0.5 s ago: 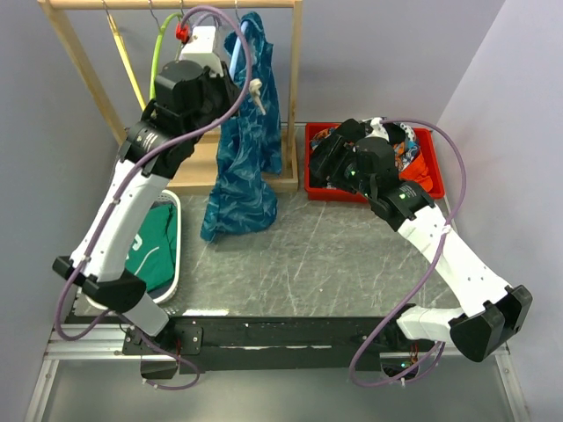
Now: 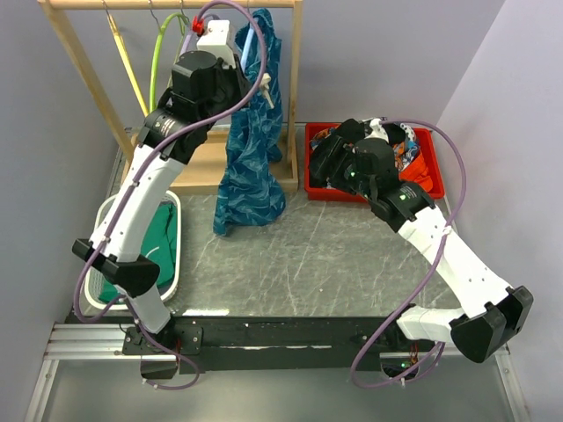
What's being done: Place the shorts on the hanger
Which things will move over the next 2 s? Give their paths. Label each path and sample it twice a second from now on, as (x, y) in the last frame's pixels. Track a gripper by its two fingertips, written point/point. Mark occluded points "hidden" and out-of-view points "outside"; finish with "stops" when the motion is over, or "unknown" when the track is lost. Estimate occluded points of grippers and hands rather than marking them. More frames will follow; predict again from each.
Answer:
robot's left gripper: (244, 83)/(249, 84) (251, 81)/(256, 81) (235, 80)/(268, 79) (210, 129)/(245, 129) (248, 249)/(277, 256)
robot's right gripper: (310, 165)/(331, 176) (310, 169)/(332, 178) (309, 172)/(332, 182) (324, 175)/(349, 187) (332, 203)/(356, 215)

